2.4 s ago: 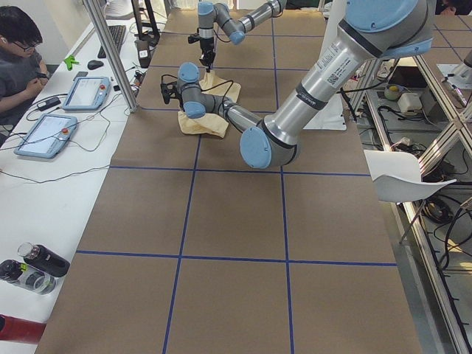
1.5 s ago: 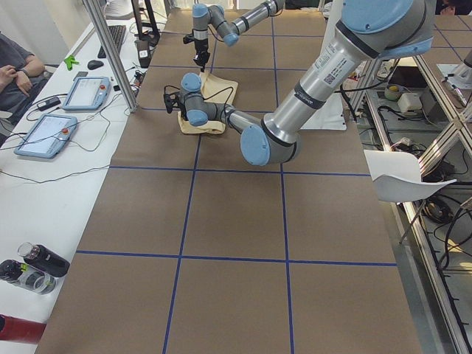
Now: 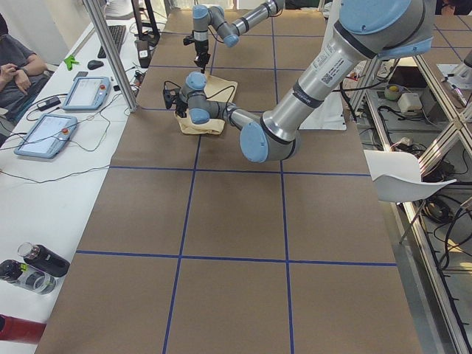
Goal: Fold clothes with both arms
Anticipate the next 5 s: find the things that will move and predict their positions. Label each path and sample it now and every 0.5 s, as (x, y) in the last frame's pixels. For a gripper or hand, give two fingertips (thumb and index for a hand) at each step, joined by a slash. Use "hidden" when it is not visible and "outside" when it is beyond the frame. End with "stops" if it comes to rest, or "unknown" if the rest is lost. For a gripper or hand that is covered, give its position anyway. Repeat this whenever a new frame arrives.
pale yellow shirt: (206, 105) (205, 105) (205, 105) (205, 105) (205, 105) (205, 105) (205, 105) (205, 105) (205, 106) (206, 107) (218, 109)
robot's left gripper: (177, 113)/(177, 112) (178, 114)/(177, 111) (180, 118)/(177, 103) (190, 113)/(187, 96) (197, 106)/(193, 89) (199, 103)/(195, 85) stops
robot's right gripper: (204, 73)/(204, 73) (204, 74)/(204, 73) (200, 74)/(207, 69) (205, 73)/(212, 69) (227, 79)/(232, 75) (235, 88)/(240, 82) (233, 86)/(237, 81) (233, 88)/(237, 83) (234, 88)/(236, 86) (237, 88)/(238, 87) (253, 94)/(253, 93)

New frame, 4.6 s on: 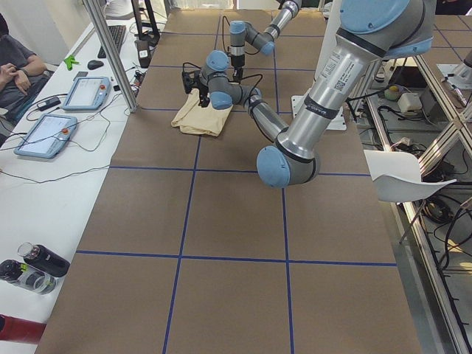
pale yellow shirt: (206, 108) (220, 109) (233, 111) (241, 112) stops
robot's left gripper: (200, 105)/(196, 87) (201, 106)/(197, 89) (202, 109)/(198, 92) (205, 110)/(201, 93) (209, 111)/(205, 94) (213, 124)/(209, 107) (216, 134)/(212, 118) (217, 138)/(213, 123) (217, 137)/(213, 124) (217, 139)/(213, 126) (215, 132)/(215, 131)
robot's right gripper: (239, 88)/(239, 88) (256, 95)/(256, 95) (273, 103)/(273, 103) (280, 110)/(281, 110) (274, 109)/(278, 105) (251, 97)/(257, 94) (242, 92)/(249, 89) stops

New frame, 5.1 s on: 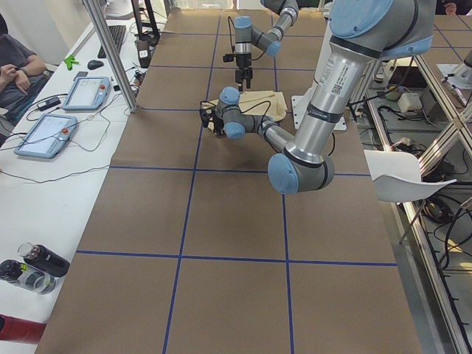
pale yellow shirt: (244, 112) (241, 112) (238, 112) (230, 113) (223, 115) (221, 115) stops
robot's left gripper: (215, 131)/(215, 131) (211, 124)/(210, 124) (196, 116)/(196, 115) (183, 117)/(183, 117) (176, 123)/(176, 122) (179, 127)/(176, 116) (193, 129)/(188, 111) (206, 129)/(200, 111) (208, 132)/(203, 114) stops
robot's right gripper: (241, 91)/(248, 88) (240, 91)/(248, 88) (238, 89)/(245, 87) (236, 89)/(244, 86) (236, 90)/(243, 87) (235, 91)/(239, 88) (238, 95)/(238, 90) (245, 104)/(244, 96) (250, 107)/(247, 96) stops

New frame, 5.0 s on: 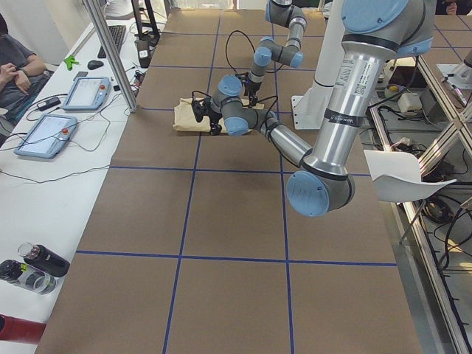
hand on the right: (16, 82)/(27, 94) (16, 82)/(27, 94) (16, 82)/(27, 94) (16, 82)/(26, 94) (16, 82)/(26, 94) (16, 82)/(26, 94) (16, 82)/(26, 94) (17, 83)/(27, 94) (17, 84)/(28, 95) (14, 82)/(19, 90) (11, 81)/(9, 85)
robot's right gripper: (250, 107)/(246, 96) (249, 107)/(246, 95) (247, 105)/(244, 93) (242, 97)/(239, 85) (241, 81)/(238, 70) (232, 90)/(228, 79) (224, 101)/(220, 92) (225, 105)/(222, 98) (227, 106)/(226, 101) (227, 102)/(227, 102) (229, 92)/(229, 92)

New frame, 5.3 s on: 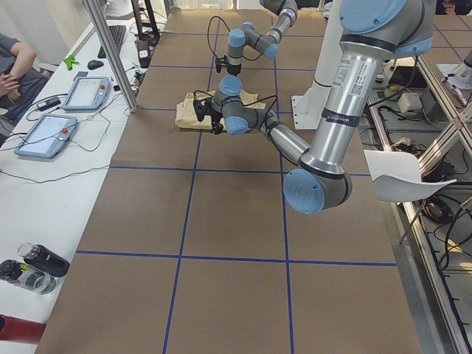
hand on the right: (9, 80)/(4, 83) (10, 91)/(14, 100) (10, 92)/(15, 102) (10, 92)/(15, 102) (10, 92)/(15, 102) (10, 89)/(13, 98) (11, 86)/(10, 94) (12, 84)/(7, 91) (11, 86)/(12, 97) (10, 88)/(15, 101) (10, 88)/(15, 102)
robot's left gripper: (212, 132)/(207, 115) (212, 132)/(206, 115) (216, 127)/(211, 109) (235, 120)/(228, 103) (247, 128)/(240, 112) (251, 132)/(244, 117) (252, 131)/(245, 117) (250, 124)/(248, 120) stops
robot's right gripper: (232, 89)/(232, 89) (230, 89)/(229, 84) (227, 88)/(226, 79) (231, 85)/(233, 77) (233, 84)/(235, 77) (233, 84)/(235, 77) (233, 84)/(235, 77) (234, 85)/(236, 78) (241, 91)/(244, 84) (250, 101)/(255, 93) (251, 102)/(259, 94)

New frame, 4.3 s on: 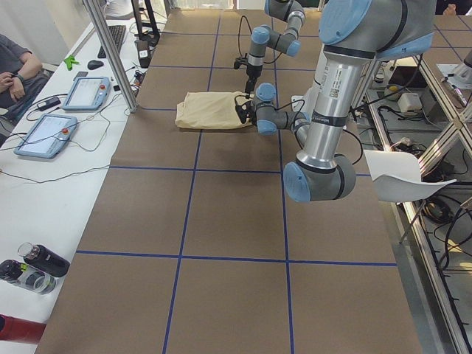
robot's right gripper: (248, 98)/(252, 91) (250, 101)/(257, 93) (253, 104)/(260, 96) (254, 105)/(262, 97) (254, 106)/(262, 98) (254, 107)/(262, 99) (255, 107)/(262, 100) (256, 107)/(262, 101) (256, 107)/(262, 101) (259, 105)/(260, 104) (259, 104)/(260, 104)

